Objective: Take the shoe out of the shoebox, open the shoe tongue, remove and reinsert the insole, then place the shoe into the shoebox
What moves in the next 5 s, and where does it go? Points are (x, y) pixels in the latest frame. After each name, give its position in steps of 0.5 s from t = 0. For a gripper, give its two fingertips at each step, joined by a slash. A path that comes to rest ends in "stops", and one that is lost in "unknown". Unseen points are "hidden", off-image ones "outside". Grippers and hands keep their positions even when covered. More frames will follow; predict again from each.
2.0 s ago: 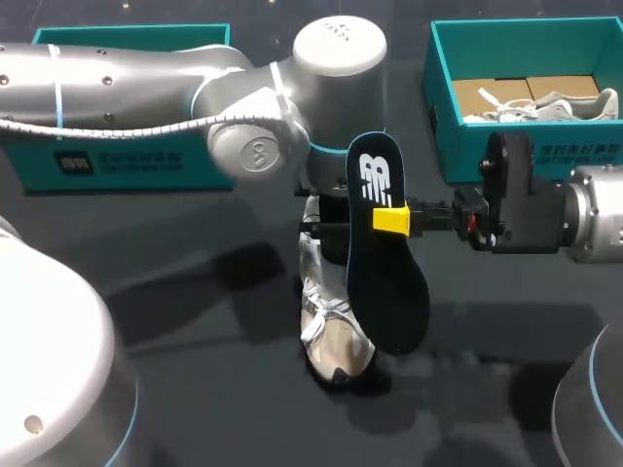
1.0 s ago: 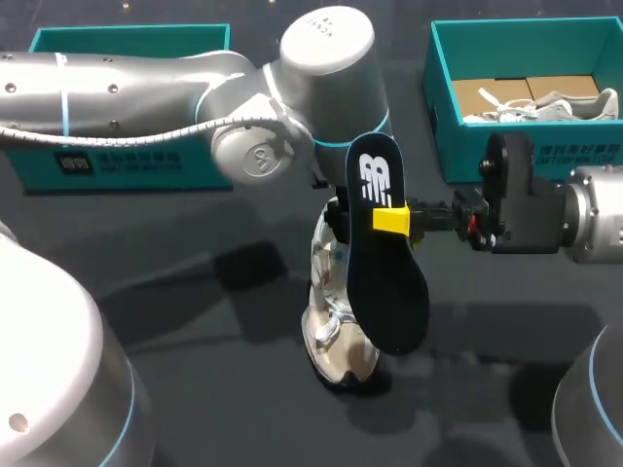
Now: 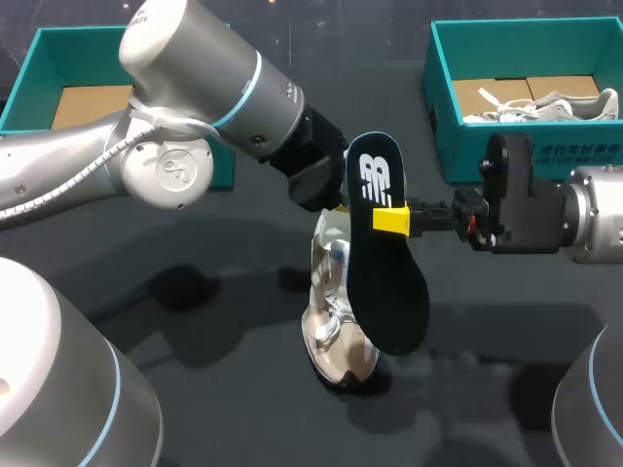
black and blue insole: (385, 249) (423, 228) (428, 214) (429, 199) (425, 186) (415, 177) (404, 167) (387, 164) (366, 169) (365, 169) (358, 168)
robot's left gripper: (401, 186)/(356, 209) (372, 159)/(339, 191) (347, 161)/(328, 198) (343, 145)/(330, 185) (338, 136)/(329, 179) (345, 142)/(335, 185) (357, 142)/(347, 185) (362, 147)/(354, 182) (369, 157)/(363, 176) (367, 166)/(366, 171) (363, 167)/(363, 170)
robot's right gripper: (371, 220)/(371, 218) (413, 191)/(413, 191) (418, 177)/(418, 177) (422, 154)/(421, 155) (421, 138)/(420, 139) (412, 134)/(411, 136) (384, 129)/(385, 131) (374, 132)/(374, 134) (357, 135)/(357, 138) (357, 136)/(357, 138) (360, 131)/(360, 144)

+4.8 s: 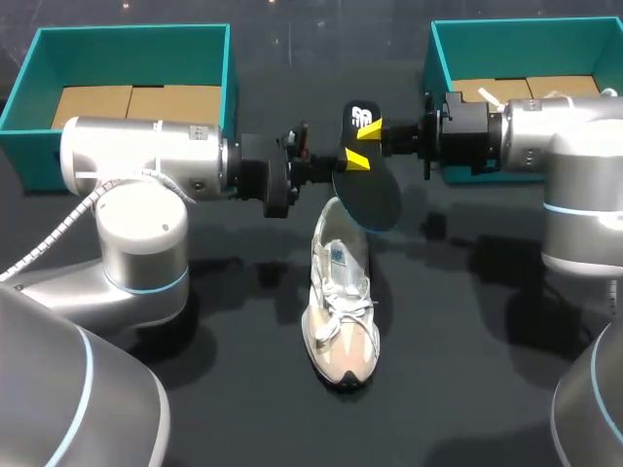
black and blue insole: (366, 166) (347, 170) (317, 167) (320, 156) (323, 146) (325, 128) (322, 112) (323, 115) (318, 137) (316, 157) (323, 167)
robot's left gripper: (367, 168)/(366, 171) (348, 169)/(347, 171) (319, 168)/(319, 171) (314, 163)/(314, 167) (326, 154)/(325, 157) (327, 138)/(326, 141) (324, 120)/(324, 122) (325, 118)/(325, 118) (320, 125)/(320, 123) (319, 143)/(319, 140) (328, 151)/(328, 149)
robot's right gripper: (357, 136)/(357, 138) (372, 126)/(372, 159) (401, 127)/(397, 170) (403, 127)/(399, 170) (403, 127)/(399, 170) (403, 127)/(399, 170) (403, 127)/(399, 170) (403, 127)/(399, 170) (403, 127)/(399, 170) (403, 127)/(399, 170) (404, 125)/(406, 167)

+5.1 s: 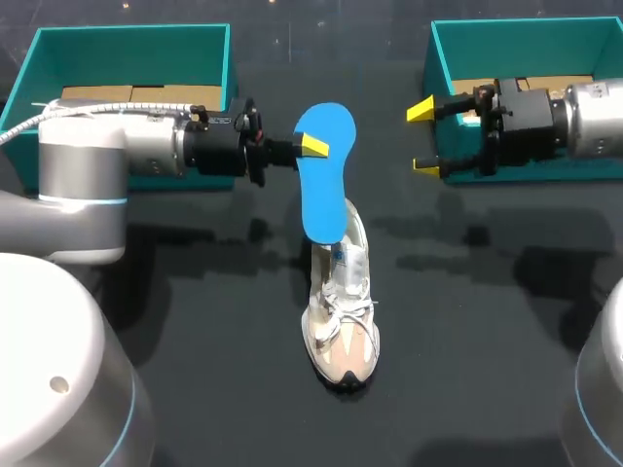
robot's right gripper: (406, 120)/(411, 163) (414, 84)/(438, 131) (387, 60)/(434, 100) (343, 63)/(407, 85) (302, 91)/(373, 92) (288, 104)/(358, 93) (278, 99)/(347, 91) (298, 96)/(368, 95) (332, 111)/(401, 120) (352, 127)/(417, 145) (366, 141)/(421, 167)

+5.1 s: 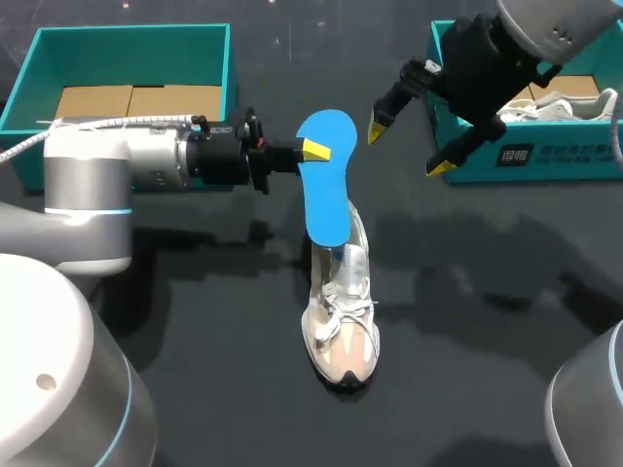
black and blue insole: (326, 173) (326, 173) (326, 172) (320, 145) (318, 111) (322, 99) (326, 87) (326, 94) (331, 108) (334, 125) (337, 140)
robot's left gripper: (329, 158)/(329, 156) (329, 158)/(329, 156) (329, 157)/(329, 154) (321, 134)/(321, 133) (323, 108)/(323, 108) (333, 96)/(334, 98) (333, 94)/(333, 97) (328, 107)/(328, 110) (330, 110)/(330, 113) (332, 125)/(332, 128) (337, 140)/(337, 142)
robot's right gripper: (368, 142)/(421, 170) (375, 151)/(411, 190) (384, 147)/(401, 194) (389, 150)/(397, 198) (391, 151)/(397, 200) (391, 150)/(397, 199) (391, 150)/(397, 199) (391, 150)/(397, 199) (391, 150)/(397, 199) (391, 150)/(397, 199) (379, 153)/(383, 199)

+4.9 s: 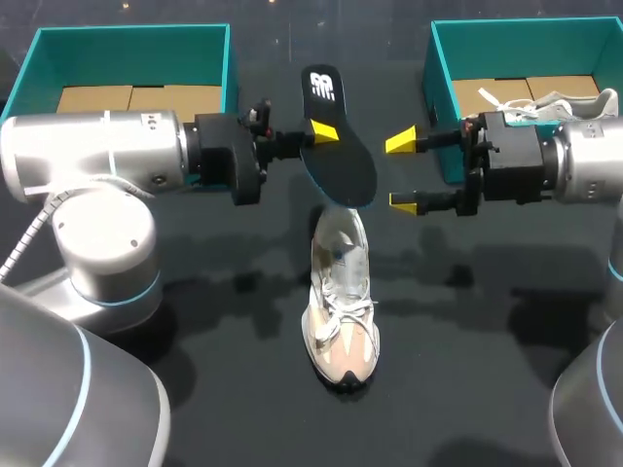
black and blue insole: (336, 139) (342, 141) (343, 143) (345, 145) (346, 147) (349, 144) (354, 141) (359, 137) (359, 140) stops
robot's left gripper: (335, 138)/(335, 141) (344, 141)/(343, 143) (345, 144)/(345, 146) (347, 145)/(347, 147) (347, 145)/(346, 147) (324, 146)/(313, 176) (309, 151)/(287, 189) (290, 150)/(265, 201) (286, 158)/(258, 211) (290, 165)/(261, 213) (288, 180)/(271, 225)
robot's right gripper: (385, 150)/(388, 197) (360, 158)/(363, 188) (345, 160)/(346, 176) (339, 164)/(340, 174) (340, 168)/(340, 170) (351, 165)/(351, 167) (352, 163)/(352, 165) (355, 160)/(355, 161) (356, 160)/(356, 161) (350, 169)/(350, 170) (350, 172)/(350, 173)

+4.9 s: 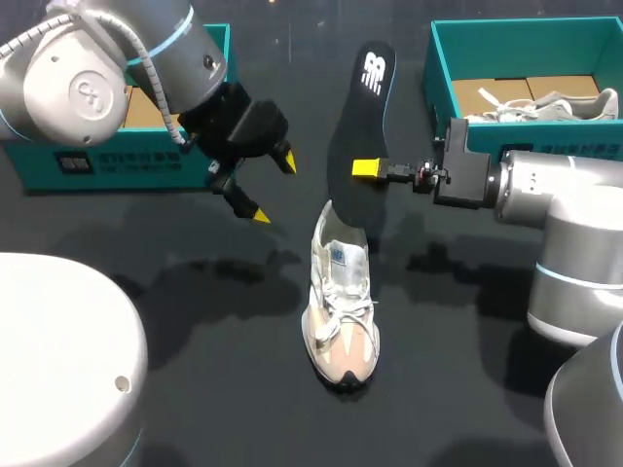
black and blue insole: (360, 142) (350, 145) (347, 148) (345, 150) (343, 151) (344, 153) (348, 153) (351, 153) (351, 156) (354, 158) (354, 163)
robot's left gripper: (288, 176)/(266, 221) (289, 191)/(275, 237) (297, 203)/(285, 251) (293, 206)/(283, 253) (301, 209)/(297, 255) (306, 212)/(302, 256) stops
robot's right gripper: (352, 169)/(352, 170) (342, 175)/(342, 175) (339, 179)/(340, 179) (336, 180)/(337, 180) (334, 184)/(334, 183) (335, 185)/(335, 185) (337, 186)/(337, 186) (341, 184)/(341, 184) (339, 188)/(340, 187) (341, 189)/(341, 188) (343, 195)/(344, 194)

